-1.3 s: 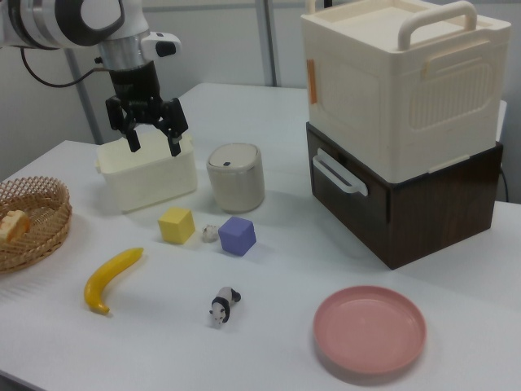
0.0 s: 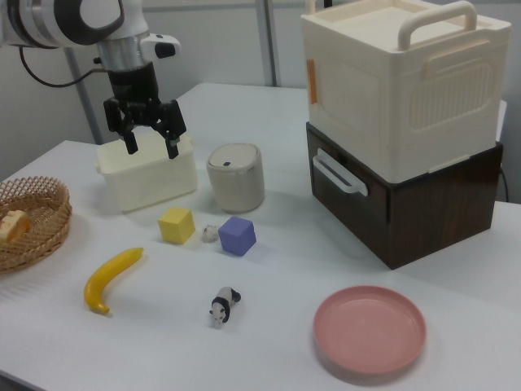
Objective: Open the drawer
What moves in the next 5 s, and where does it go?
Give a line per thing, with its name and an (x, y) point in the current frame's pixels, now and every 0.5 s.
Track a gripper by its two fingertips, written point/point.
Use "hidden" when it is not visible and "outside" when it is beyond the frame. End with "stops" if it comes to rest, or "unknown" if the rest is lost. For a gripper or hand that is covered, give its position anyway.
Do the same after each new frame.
gripper: (174, 157)/(137, 153) (172, 157)/(135, 153) (173, 157)/(136, 153) (173, 155)/(136, 151) (190, 155)/(154, 150) (221, 157)/(186, 153) (245, 158)/(207, 163) (289, 158)/(252, 178) (328, 163)/(299, 191) (333, 167)/(311, 194) (332, 174)/(323, 186)

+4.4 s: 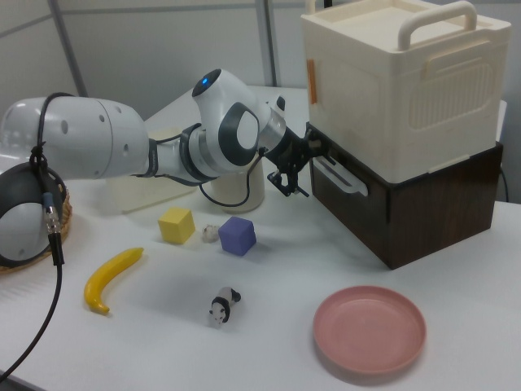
dark wooden drawer with white handle: (376, 168) (376, 168) (373, 170) (364, 173) (356, 176) (347, 179) (338, 182) (334, 184) stops
gripper: (333, 164)/(309, 193) (332, 172)/(317, 192) (331, 175)/(327, 180) (331, 175)/(327, 180) (312, 181)/(308, 186) (294, 188)/(289, 193) (286, 186)/(278, 194) (276, 171)/(250, 193) (219, 162)/(186, 173) (183, 160)/(149, 157) (165, 171)/(131, 166)

